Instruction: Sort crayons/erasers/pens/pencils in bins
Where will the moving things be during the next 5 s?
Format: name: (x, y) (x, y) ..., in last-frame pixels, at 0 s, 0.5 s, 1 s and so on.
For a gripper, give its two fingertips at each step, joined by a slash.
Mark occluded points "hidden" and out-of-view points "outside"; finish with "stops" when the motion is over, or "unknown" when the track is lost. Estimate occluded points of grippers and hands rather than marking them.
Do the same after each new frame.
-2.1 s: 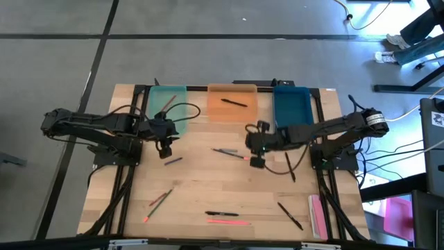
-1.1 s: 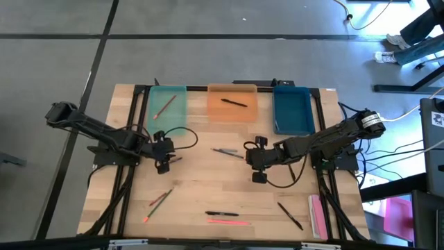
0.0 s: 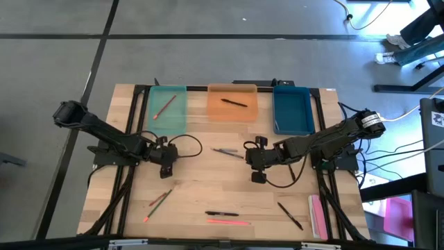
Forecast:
blue crayon: hidden hidden hidden hidden hidden (183, 159) (189, 157) stops
robot's left gripper: (175, 158)/(176, 161) (174, 158)/(174, 161) (174, 157)/(174, 159) (174, 158)/(174, 158) (177, 161)/(177, 161) (186, 159)/(186, 159) (191, 157)/(191, 157) stops
robot's right gripper: (247, 163)/(247, 159) (247, 163)/(247, 159) (247, 163)/(247, 159) (247, 163)/(247, 159) (247, 163)/(247, 159) (240, 164)/(240, 159) (225, 159)/(225, 155) (207, 157)/(207, 153) (200, 157)/(199, 153) stops

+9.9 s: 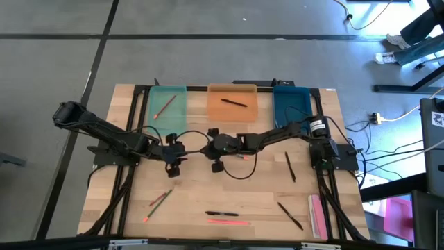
blue crayon: (196, 152) (213, 139) hidden hidden hidden hidden hidden hidden hidden hidden hidden
robot's left gripper: (187, 155)/(187, 159) (185, 155)/(185, 159) (190, 151)/(190, 155) (196, 151)/(196, 155) (196, 152)/(196, 156) (195, 152)/(196, 156) (195, 152)/(196, 156) (195, 151)/(195, 155) (192, 150)/(192, 154) stops
robot's right gripper: (201, 152)/(201, 151) (215, 140)/(216, 138) (249, 117)/(250, 116) (280, 114)/(282, 113) (289, 120)/(291, 119) (281, 120)/(282, 119) (280, 120)/(283, 119) (275, 117)/(278, 116) (251, 145)/(252, 141) (248, 161)/(248, 157) (245, 161)/(246, 158)

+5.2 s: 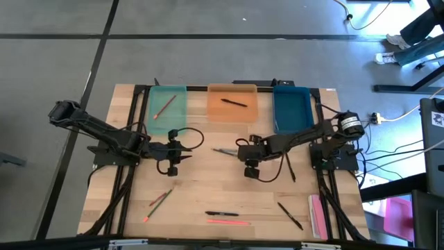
dark green pencil with pink eraser: (230, 154) (230, 155) (230, 155) (230, 155) (226, 155) (218, 151) (214, 150) stops
robot's right gripper: (245, 160)/(246, 157) (245, 161)/(246, 157) (245, 161)/(246, 158) (245, 160)/(246, 158) (241, 159)/(241, 158) (231, 155)/(231, 153) (228, 154)/(228, 152) stops

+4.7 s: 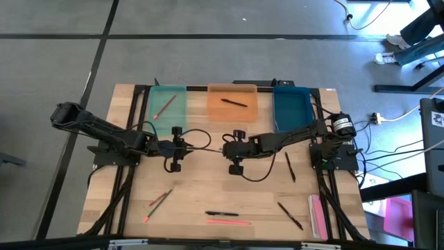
dark green pencil with pink eraser: (212, 150) (211, 150) (210, 150) (203, 145) (192, 131) (181, 104) (168, 105) (166, 108) (166, 108) (166, 109) (172, 113)
robot's left gripper: (193, 147)/(193, 150) (193, 148)/(193, 149) (193, 150)/(193, 150) (192, 149)/(192, 149) (182, 135)/(183, 135) (170, 115)/(171, 115) (163, 117)/(163, 117) stops
robot's right gripper: (226, 154)/(227, 152) (226, 154)/(226, 152) (226, 154)/(226, 152) (231, 156)/(231, 150) (235, 148)/(236, 142) (235, 147)/(236, 141) (234, 147)/(236, 141) (225, 143)/(228, 137) stops

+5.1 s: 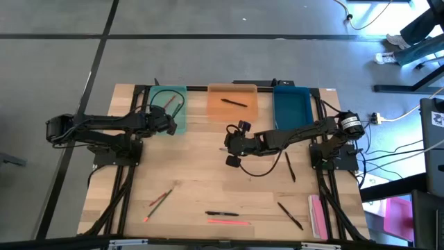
robot's left gripper: (160, 118)/(164, 119) (168, 122)/(171, 124) (175, 134)/(176, 138) (175, 134)/(176, 138) (175, 134)/(176, 138) (175, 134)/(176, 138) (175, 134)/(176, 138) (175, 134)/(177, 138) (176, 134)/(177, 138) (184, 141)/(185, 145) (186, 145)/(187, 149)
robot's right gripper: (225, 144)/(227, 138) (226, 153)/(227, 146) (228, 151)/(228, 145) (229, 151)/(230, 146) (229, 152)/(230, 148) (230, 151)/(230, 149) (229, 151)/(230, 149) (234, 142)/(235, 140) (251, 128)/(252, 127) (272, 118)/(273, 116) (289, 116)/(290, 115)

